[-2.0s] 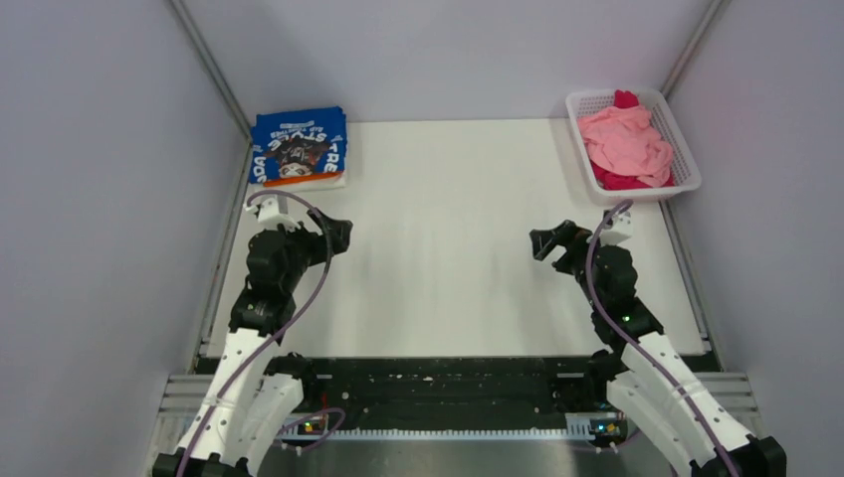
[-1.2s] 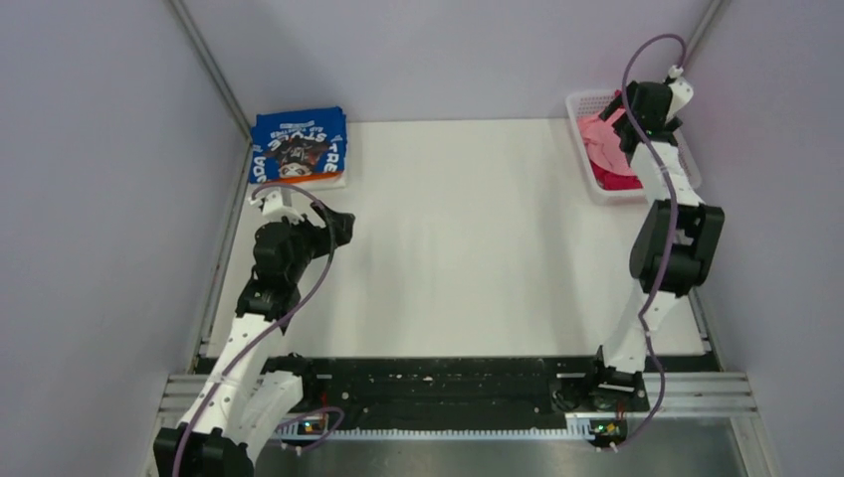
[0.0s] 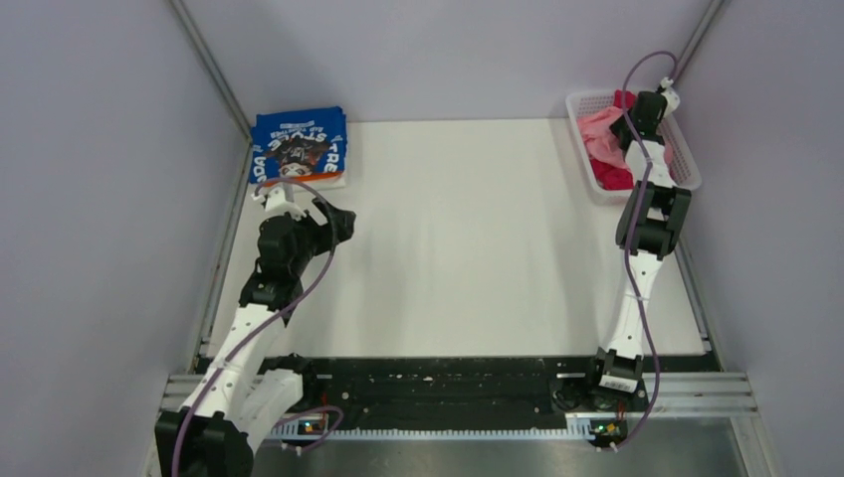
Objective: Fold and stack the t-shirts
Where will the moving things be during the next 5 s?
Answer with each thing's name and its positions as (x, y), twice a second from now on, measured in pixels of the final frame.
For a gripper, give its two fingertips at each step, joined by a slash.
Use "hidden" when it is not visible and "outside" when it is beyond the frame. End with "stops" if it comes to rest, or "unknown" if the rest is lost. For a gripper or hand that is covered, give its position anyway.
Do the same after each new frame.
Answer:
pink t-shirt: (625, 144) (601, 122) (556, 87) (491, 190) (455, 248) stops
robot's left gripper: (323, 227)/(352, 213) (319, 224)/(349, 211) (315, 228)/(345, 216) (303, 235)/(334, 220) (333, 247)/(361, 230) (372, 271)/(397, 257) (396, 290)/(417, 282) (412, 277)/(412, 277) (394, 269)/(394, 269) (387, 269)/(387, 269) (372, 261)/(372, 261)
robot's right gripper: (614, 125)/(614, 126) (642, 57)/(643, 58) (534, 24)/(535, 24) (471, 129)/(476, 128) (514, 205)/(552, 209) (433, 236)/(458, 221) (447, 284)/(469, 272) (464, 271)/(468, 269) (461, 272)/(466, 270) (468, 286)/(480, 280) (491, 281)/(492, 281)

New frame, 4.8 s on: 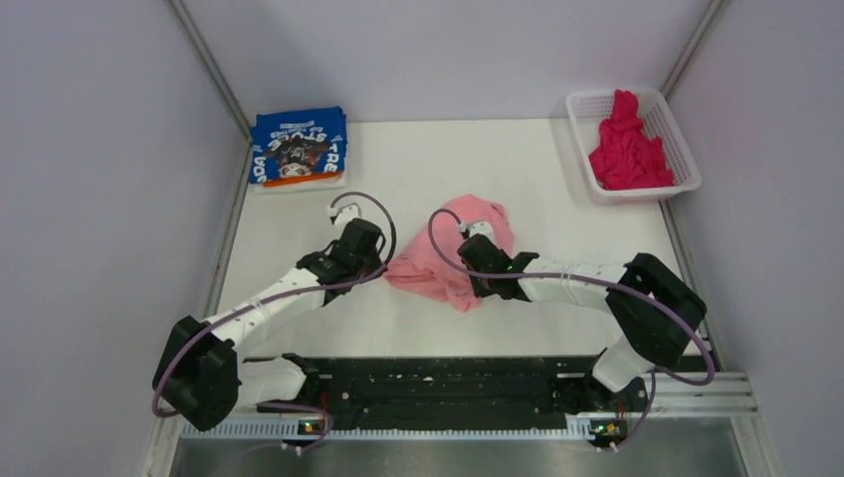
pink t-shirt: (455, 253) (448, 242) (458, 214) (459, 259) (458, 292) (459, 293) (458, 290) (442, 245) (439, 220) (444, 240) (438, 264)
robot's left gripper: (378, 265)/(378, 265) (364, 240)/(364, 240) (297, 163)/(297, 163) (346, 217)/(346, 217) (345, 253)/(345, 253) (344, 264)/(344, 264) (338, 267)/(338, 267) (324, 223)/(324, 223) (262, 145)/(262, 145) (265, 106)/(265, 106) (328, 143)/(360, 134)
robot's right gripper: (480, 284)/(480, 283) (517, 250)/(517, 250) (575, 170)/(576, 170) (532, 245)/(532, 245) (508, 267)/(547, 267) (432, 258)/(460, 244) (451, 257)/(461, 252) (491, 203)/(492, 203) (549, 140)/(550, 139) (560, 133)/(560, 133) (476, 193)/(508, 186)

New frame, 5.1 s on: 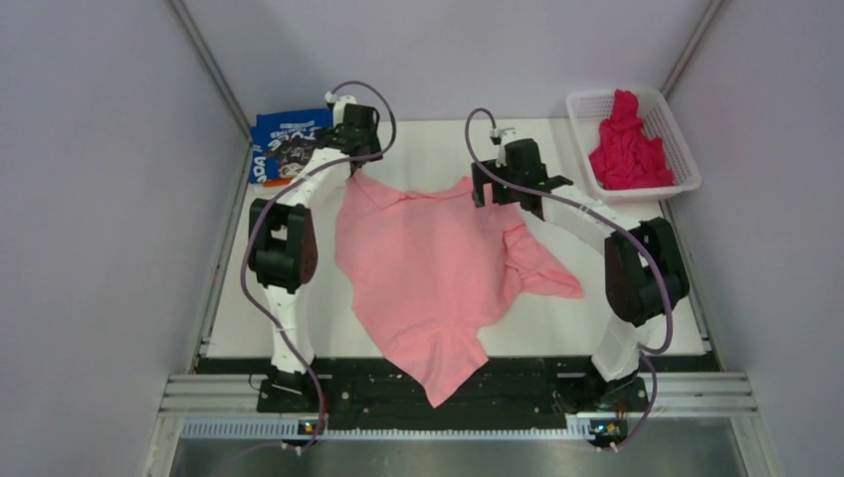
pink t-shirt: (438, 270) (438, 270) (438, 270) (436, 267) (437, 262) (443, 253) (445, 245) (446, 241) (449, 227) (451, 220) (451, 220)
robot's left gripper: (333, 162)/(367, 153) (374, 214)/(405, 201) (376, 256)/(406, 242) (362, 249)/(390, 232) (354, 240)/(382, 223) (349, 226)/(378, 210) (348, 218)/(379, 203) (374, 280)/(409, 274) (372, 241)/(400, 225) (367, 230)/(398, 218) (352, 283)/(387, 275)
robot's right gripper: (474, 196)/(507, 189) (476, 223)/(503, 216) (468, 233)/(485, 229) (487, 223)/(488, 222) (514, 185)/(515, 185) (536, 134)/(550, 131) (541, 143)/(579, 144) (516, 228)/(549, 238) (493, 247)/(525, 256) (501, 223)/(535, 233) (542, 238)/(575, 257)

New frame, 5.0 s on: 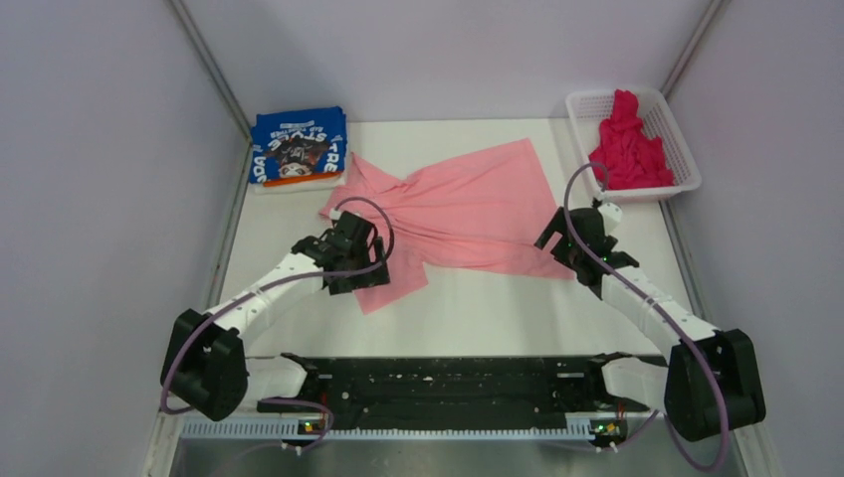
pink t-shirt: (451, 220) (451, 220) (450, 220) (450, 220) (450, 221) (450, 221) (450, 221) (450, 221) (450, 223) (454, 213) (425, 203)
robot's left gripper: (351, 288)/(385, 281) (362, 306)/(379, 303) (372, 303)/(372, 303) (359, 299)/(359, 299) (356, 306)/(356, 306) (356, 307)/(356, 307) (356, 307)/(356, 307) (356, 307)/(356, 307) (354, 305)/(354, 305) (345, 235)/(345, 235) (226, 154)/(226, 154)
robot's right gripper: (543, 238)/(576, 257) (548, 240)/(581, 260) (549, 245)/(582, 265) (560, 270)/(584, 286) (559, 274)/(579, 288) (558, 268)/(577, 280) (576, 257)/(594, 270) (563, 267)/(580, 278) (562, 270)/(565, 271) (571, 222)/(572, 222) (634, 155)/(635, 156)

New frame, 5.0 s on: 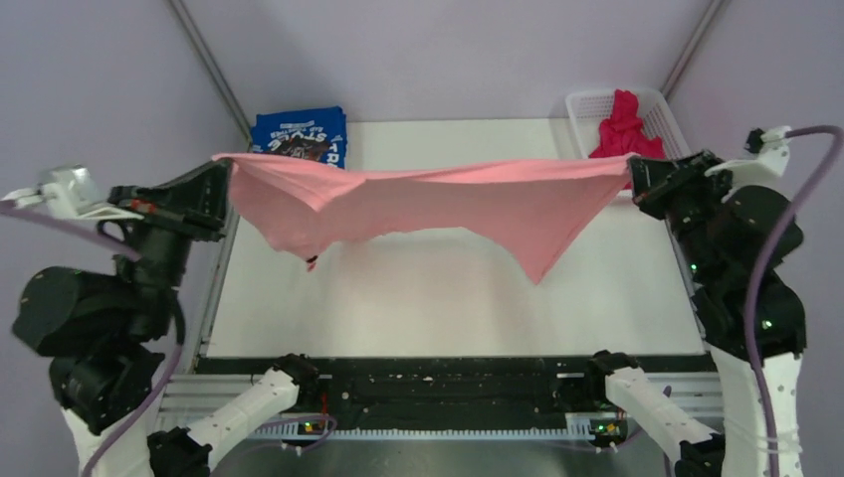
pink t-shirt: (425, 203) (397, 268) (453, 274) (446, 285) (443, 283) (442, 277) stops
robot's left gripper: (228, 155)/(228, 155) (136, 140)/(136, 140) (288, 100)/(288, 100) (356, 169)/(356, 169) (367, 160)/(367, 160) (349, 150)/(379, 140) (374, 200)/(402, 184) (381, 207)/(400, 195) (386, 201)/(395, 195) stops
robot's right gripper: (633, 156)/(633, 156) (692, 174)/(693, 174) (632, 170)/(632, 170) (557, 201)/(557, 201) (552, 183)/(552, 183) (547, 171)/(578, 185) (523, 206)/(554, 221) (520, 213)/(550, 228) (521, 216)/(552, 232) stops

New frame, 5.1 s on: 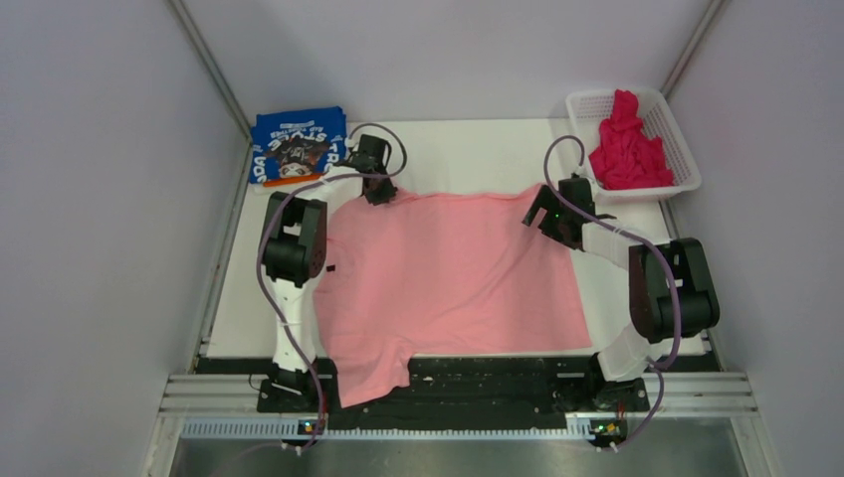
pink t-shirt: (442, 277) (442, 277) (443, 274) (447, 271) (447, 270) (447, 270) (445, 261) (445, 240) (446, 232) stops
robot's left gripper: (388, 200)/(392, 198) (391, 197)/(391, 197) (402, 162)/(402, 162) (425, 157)/(436, 155) (399, 153)/(431, 147) (371, 187)/(404, 178) (375, 201)/(404, 186) (382, 170)/(405, 151) (385, 176)/(411, 158) (361, 243)/(397, 231) (340, 322)/(374, 307)
robot's right gripper: (525, 220)/(556, 236) (525, 222)/(556, 237) (525, 222)/(557, 237) (526, 222)/(557, 237) (530, 217)/(562, 232) (526, 216)/(558, 231) (521, 212)/(553, 226) (526, 189)/(557, 203) (531, 191)/(565, 203) (551, 227)/(583, 247) (555, 234)/(584, 256)

